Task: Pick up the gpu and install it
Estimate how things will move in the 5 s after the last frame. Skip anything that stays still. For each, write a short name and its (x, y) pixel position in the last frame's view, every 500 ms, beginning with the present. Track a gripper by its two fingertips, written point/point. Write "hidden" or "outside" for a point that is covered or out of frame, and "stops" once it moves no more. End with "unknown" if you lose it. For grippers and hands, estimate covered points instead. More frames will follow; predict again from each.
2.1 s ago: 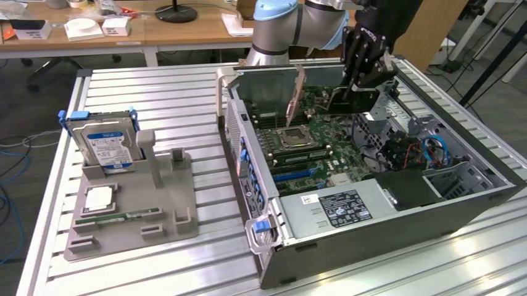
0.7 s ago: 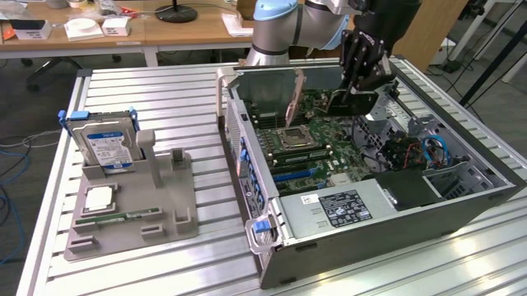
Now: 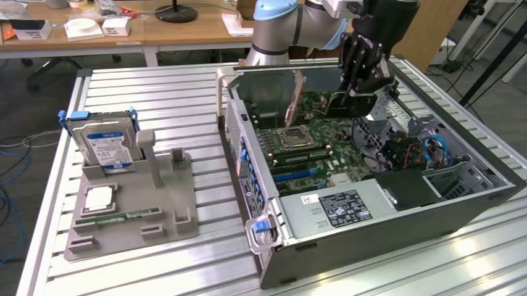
green graphics card: (332, 104) (330, 106) (329, 109) (327, 112) (326, 115) (325, 117) (323, 120) (322, 123) (321, 126) stops
gripper: (342, 97)/(346, 103) (341, 100)/(345, 106) (340, 102)/(344, 108) (339, 105)/(342, 111) (337, 107)/(341, 113) (336, 110)/(339, 116) (335, 113)/(338, 119) (333, 116)/(336, 122) (332, 118)/(335, 124) stops

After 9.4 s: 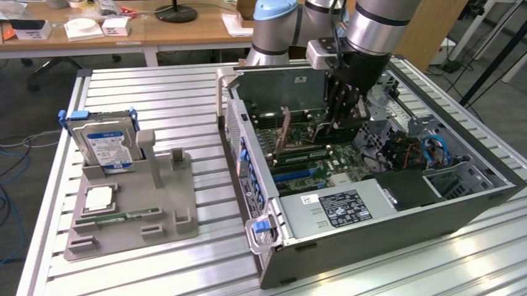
green graphics card: (317, 135) (316, 137) (314, 139) (313, 141) (312, 143) (311, 144) (309, 144) (309, 145) (309, 152) (305, 158) (300, 163)
gripper: (328, 127)/(332, 133) (327, 129)/(330, 135) (326, 131)/(329, 137) (324, 133)/(328, 139) (324, 134)/(327, 140) (322, 135)/(325, 141) (321, 135)/(324, 142) (320, 136)/(323, 142) (322, 142)/(325, 148) (319, 148)/(322, 154) (312, 152)/(315, 158)

